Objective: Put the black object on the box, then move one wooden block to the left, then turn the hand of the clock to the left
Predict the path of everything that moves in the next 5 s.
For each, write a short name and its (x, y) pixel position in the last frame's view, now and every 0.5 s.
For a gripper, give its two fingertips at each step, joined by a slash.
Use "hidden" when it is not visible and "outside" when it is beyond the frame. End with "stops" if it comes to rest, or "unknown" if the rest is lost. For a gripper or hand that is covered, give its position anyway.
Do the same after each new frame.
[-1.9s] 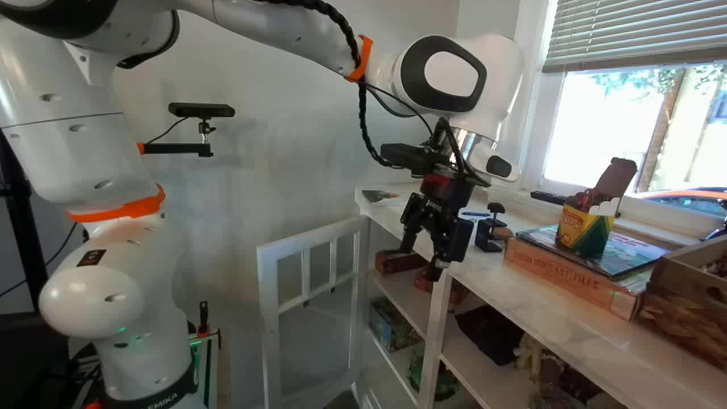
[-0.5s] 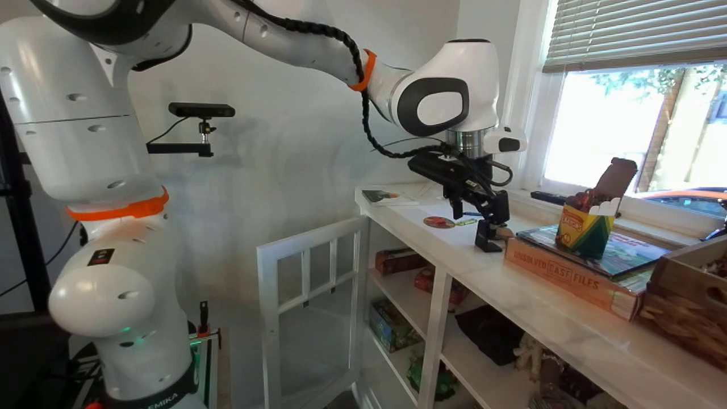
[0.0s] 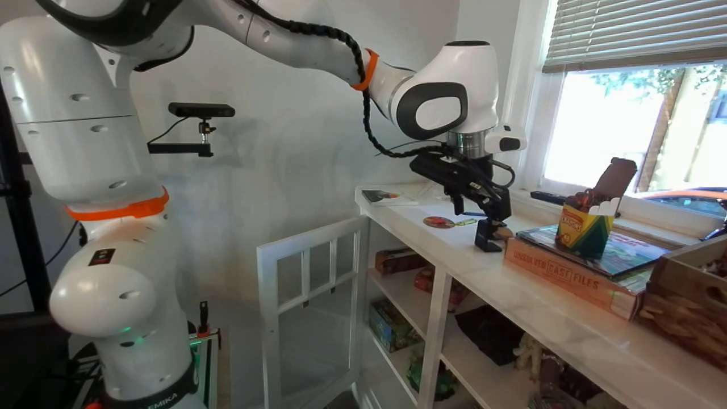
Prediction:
black clamp: (490, 231) (490, 231) (490, 231) (490, 231) (491, 230) (492, 230) (494, 230) (497, 223) (501, 206) (517, 203) (535, 213)
gripper: (492, 233)/(460, 216) (491, 220)/(459, 207) (494, 228)/(463, 215) (496, 232)/(468, 219) (496, 236)/(469, 222) (490, 236)/(477, 230) (484, 232)/(482, 231) (486, 227)/(484, 226) (490, 210)/(488, 209) (505, 203)/(503, 203) (525, 219)/(523, 218)

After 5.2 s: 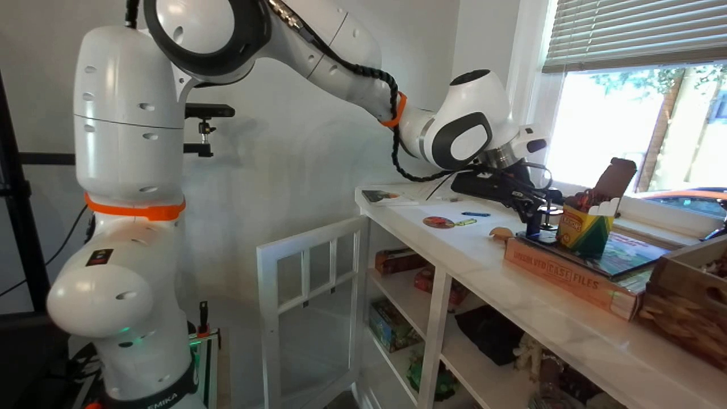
small wooden block: (501, 232) (501, 232) (501, 232) (501, 232) (501, 232) (501, 232) (501, 232) (501, 232) (502, 232) (492, 221) (481, 208)
gripper: (530, 222)/(528, 222) (537, 222)/(531, 220) (534, 212)/(510, 205) (521, 207)/(496, 196) (508, 217)/(490, 203) (504, 227)/(489, 211) (505, 233)/(492, 216) (507, 237)/(496, 219) (507, 237)/(502, 230) (510, 224)/(506, 219) (488, 208)/(484, 203)

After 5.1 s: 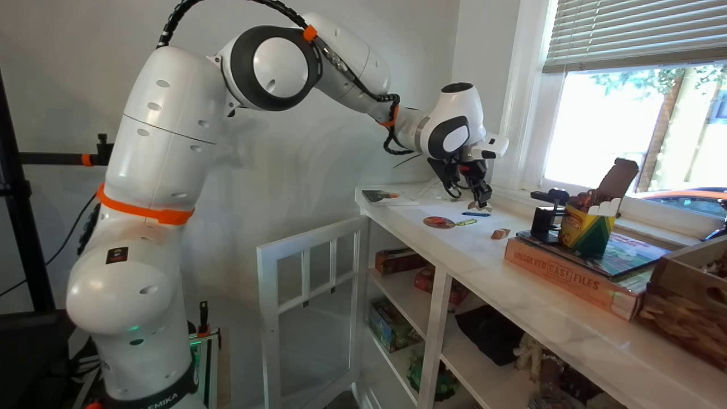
small wooden block: (479, 207) (467, 214) (455, 221) stops
gripper: (483, 207)/(479, 202) (463, 211)/(458, 206) (454, 222)/(450, 217) (455, 224)/(450, 220) stops

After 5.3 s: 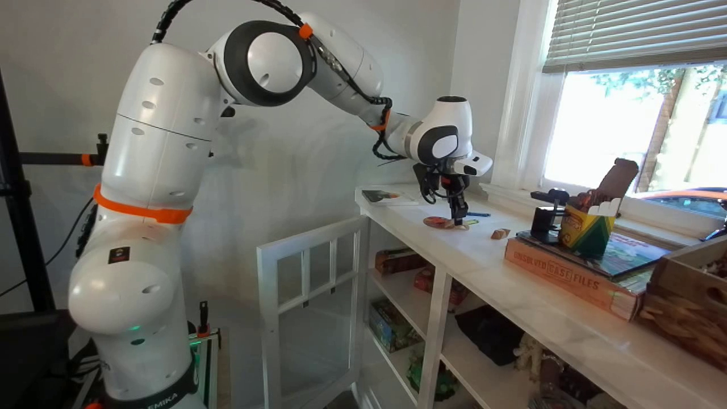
gripper: (459, 225)/(456, 220) (459, 225)/(457, 220) (459, 223)/(457, 218) (458, 223)/(456, 218) (461, 223)/(455, 211) (462, 214)/(451, 200) (454, 209)/(439, 197) (447, 210)/(430, 199) (444, 218)/(426, 207) stops

